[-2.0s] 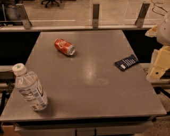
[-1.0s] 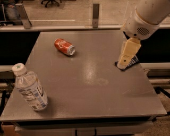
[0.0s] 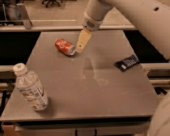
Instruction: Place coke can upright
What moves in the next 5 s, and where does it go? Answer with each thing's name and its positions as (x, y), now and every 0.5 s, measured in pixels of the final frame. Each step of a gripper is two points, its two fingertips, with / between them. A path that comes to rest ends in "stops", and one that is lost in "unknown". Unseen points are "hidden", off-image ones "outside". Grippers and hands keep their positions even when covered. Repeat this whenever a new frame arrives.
red coke can: (65, 47) (65, 47) (65, 47) (65, 47) (65, 47) (66, 46) (67, 45) (71, 38) (77, 33) (84, 31) (91, 34)
robot gripper: (78, 51)/(87, 27) (66, 51)/(77, 29) (58, 52)/(70, 31) (52, 53)/(66, 34) (51, 55)/(68, 37) (55, 52)/(67, 38) (59, 49)/(66, 39) (61, 41)/(69, 32) (67, 36)/(73, 26) (74, 32)/(79, 23) (82, 34)/(85, 25)

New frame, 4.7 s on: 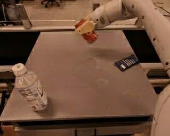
red coke can: (87, 31) (93, 35) (96, 37) (97, 38) (102, 39) (107, 40) (108, 41) (109, 42) (110, 44) (110, 46) (112, 47)
robot gripper: (76, 32)/(81, 22) (84, 35)/(88, 26) (88, 37)/(91, 27) (90, 38)/(93, 28) (95, 39)/(98, 29) (100, 40)/(103, 30) (102, 41)/(105, 30) (105, 42)/(106, 31) (105, 44)/(107, 34) (106, 47)/(106, 35) (109, 52)/(105, 33)

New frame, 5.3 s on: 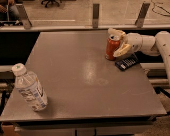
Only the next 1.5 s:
robot gripper: (114, 55)/(109, 31) (123, 50)/(119, 25) (143, 38)/(143, 13) (158, 29)/(161, 4)

